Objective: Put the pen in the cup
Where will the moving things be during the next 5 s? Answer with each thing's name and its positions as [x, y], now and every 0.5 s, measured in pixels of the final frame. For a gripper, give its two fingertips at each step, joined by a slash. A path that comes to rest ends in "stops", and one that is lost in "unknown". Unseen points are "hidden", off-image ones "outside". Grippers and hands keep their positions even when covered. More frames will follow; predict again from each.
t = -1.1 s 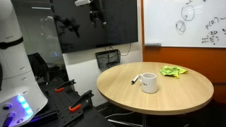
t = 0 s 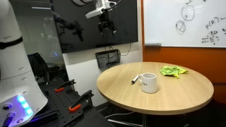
black and white marker pen: [136, 79] [136, 79] [136, 79] [136, 79] [136, 79] [136, 79] [136, 79] [135, 77] [137, 74] [140, 69] [147, 65]
gripper: [114, 36]/[105, 37] [126, 51]/[117, 51] [134, 62]/[125, 62] [136, 66]/[127, 65] [137, 75]/[128, 73] [138, 75]/[131, 74] [137, 79]/[134, 78] [137, 78]/[135, 78] [139, 73]/[137, 72] [142, 66]/[140, 66] [150, 66]/[149, 66]

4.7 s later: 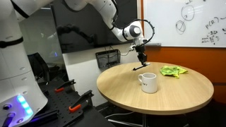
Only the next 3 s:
black and white marker pen: [141, 67] [153, 64] [159, 64] [161, 64] [154, 67] [150, 80] [150, 80]
gripper: [145, 66]/[144, 66] [156, 64]/[155, 64] [165, 61]/[166, 60] [163, 64]/[164, 63] [156, 66]/[157, 66] [149, 68]/[153, 67] [144, 58]/[149, 58]

